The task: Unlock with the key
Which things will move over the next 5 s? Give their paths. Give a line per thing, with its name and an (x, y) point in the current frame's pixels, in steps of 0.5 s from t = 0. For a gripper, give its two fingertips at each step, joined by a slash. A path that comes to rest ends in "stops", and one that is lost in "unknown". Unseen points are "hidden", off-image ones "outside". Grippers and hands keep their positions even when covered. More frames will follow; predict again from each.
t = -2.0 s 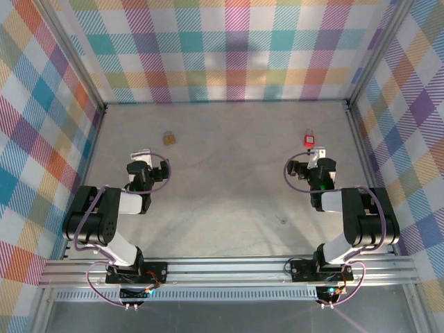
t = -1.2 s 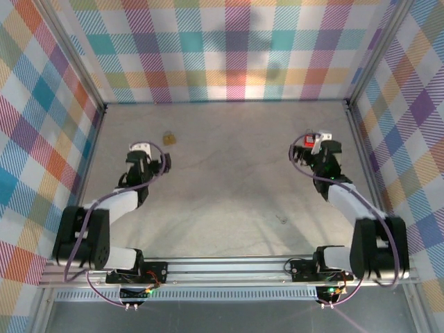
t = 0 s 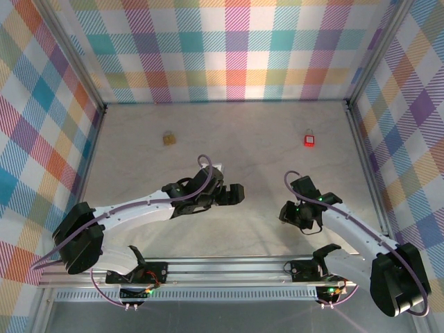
small silver key with ring: (281, 220) (281, 220) (282, 220) hidden (267, 198) (255, 202) (247, 205) (245, 207) (234, 193) (234, 176) (235, 176)
robot's left gripper: (220, 194)/(241, 193) (219, 195)/(241, 194) (219, 195)/(241, 194) (231, 195)/(251, 192) (254, 200)/(265, 191) (250, 199)/(258, 191) (244, 201)/(248, 198) (243, 199)/(243, 199) (231, 181)/(231, 181) (231, 168)/(231, 168) (235, 166)/(235, 166)
robot's right gripper: (283, 218)/(291, 221) (281, 218)/(289, 222) (285, 223)/(288, 224) (283, 218)/(284, 218) (263, 206)/(263, 206) (252, 210)/(252, 210) (249, 211)/(249, 211) (247, 212)/(248, 211) (239, 189)/(253, 186) (236, 170)/(239, 172) (236, 174)/(236, 175)

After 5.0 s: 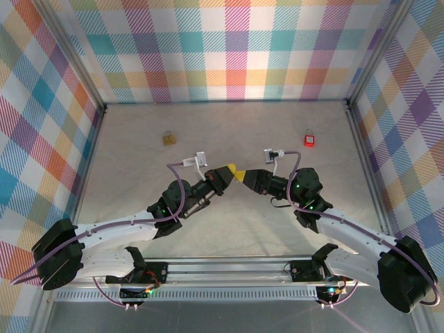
brass padlock: (169, 138) (169, 138) (169, 138) hidden (169, 138) (169, 138) (169, 138) (167, 143) (189, 167) (217, 180) (219, 184)
small silver key with ring: (235, 176) (235, 177) (238, 178) (243, 184) (247, 195) (249, 200) (249, 203) (247, 203) (238, 198) (232, 192) (231, 190)
robot's left gripper: (235, 166)/(235, 166) (235, 165)/(235, 165) (234, 166)/(235, 166) (163, 137)/(184, 123) (159, 141)/(178, 135) (159, 147)/(176, 142) (162, 145)/(176, 141) (165, 145)/(173, 141) (197, 169)/(201, 161) (224, 181)/(226, 172) (224, 185)/(226, 176)
robot's right gripper: (236, 174)/(236, 175) (235, 179)/(235, 179) (236, 181)/(236, 181) (245, 189)/(246, 189) (250, 200)/(250, 200) (250, 204)/(251, 204) (250, 207)/(251, 207) (249, 206)/(250, 206) (238, 199)/(239, 199) (231, 192)/(231, 191) (232, 191)/(233, 191)

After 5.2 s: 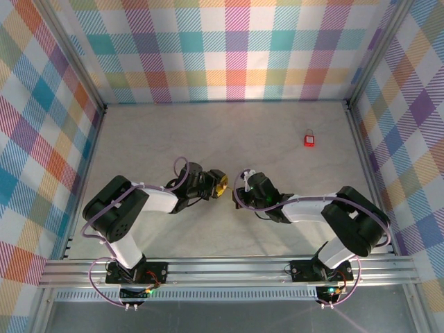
brass padlock: (220, 186) (220, 187) (221, 188) (220, 189) (220, 189) (220, 188) (220, 185) (223, 181) (218, 176) (217, 163) (223, 167)
robot's left gripper: (224, 186)/(227, 177) (224, 187)/(227, 178) (224, 188)/(227, 179) (225, 189)/(227, 181) (224, 189)/(226, 181) (222, 189)/(225, 181) (223, 183)/(225, 175) (226, 180)/(230, 173) (214, 187)/(222, 182) (217, 165)/(226, 162) (220, 173)/(230, 171)
robot's right gripper: (232, 193)/(233, 193) (232, 192)/(232, 192) (232, 192)/(232, 192) (232, 192)/(232, 192) (231, 191)/(232, 191) (229, 191)/(230, 191) (228, 189)/(228, 189) (229, 188)/(229, 188) (229, 186)/(229, 186) (225, 198)/(225, 198) (222, 195)/(222, 195)

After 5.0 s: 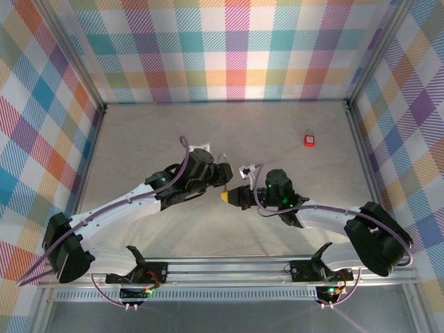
robot's right gripper: (222, 196)/(222, 196) (221, 194)/(221, 194) (220, 198)/(220, 198) (219, 196)/(219, 196) (218, 196)/(218, 196) (217, 195)/(218, 195) (217, 195)/(217, 195) (218, 193)/(218, 193) (220, 192)/(220, 192) (223, 192)/(223, 192) (229, 190)/(229, 190)

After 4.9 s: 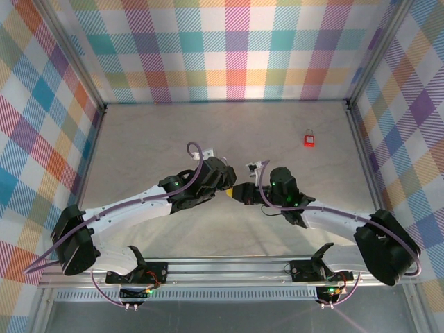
brass padlock: (225, 170) (226, 171) (226, 171) (227, 172) (228, 172) (228, 173) hidden hidden hidden (217, 176) (218, 177)
robot's left gripper: (222, 177)/(232, 174) (224, 180)/(232, 175) (227, 178)/(233, 172) (228, 180)/(235, 174) (228, 179)/(235, 173) (226, 182)/(233, 176) (219, 187)/(226, 181) (217, 181)/(222, 173) (217, 183)/(222, 175) stops
robot's right gripper: (228, 190)/(228, 190) (231, 190)/(231, 190) (233, 188)/(233, 188) (233, 189)/(233, 189) (234, 188)/(234, 188) (234, 191)/(235, 191) (237, 197)/(237, 197) (237, 196)/(238, 196) (230, 197)/(230, 197) (228, 194)/(228, 194) (228, 193)/(228, 193)

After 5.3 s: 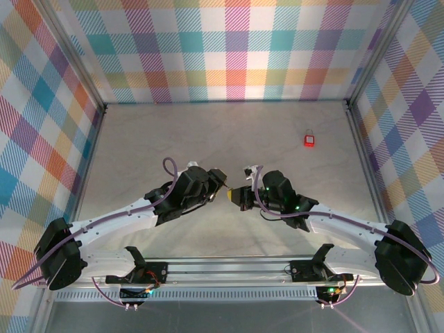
brass padlock: (219, 177) (220, 179) (221, 182) (225, 180) (227, 182) (229, 176) (229, 182) (234, 189) (240, 193) stops
robot's left gripper: (220, 185)/(225, 177) (220, 186)/(226, 178) (221, 188)/(227, 181) (225, 186)/(231, 179) (227, 189)/(233, 182) (232, 182)/(237, 177) (219, 186)/(229, 187) (230, 194)/(239, 200) (234, 197)/(243, 202) stops
robot's right gripper: (228, 193)/(229, 193) (229, 193)/(230, 193) (227, 196)/(227, 196) (232, 193)/(233, 193) (230, 192)/(230, 192) (234, 187)/(235, 187) (256, 184)/(269, 185) (245, 185)/(253, 185) (247, 184)/(254, 183) (247, 188)/(251, 188) (247, 187)/(248, 187)

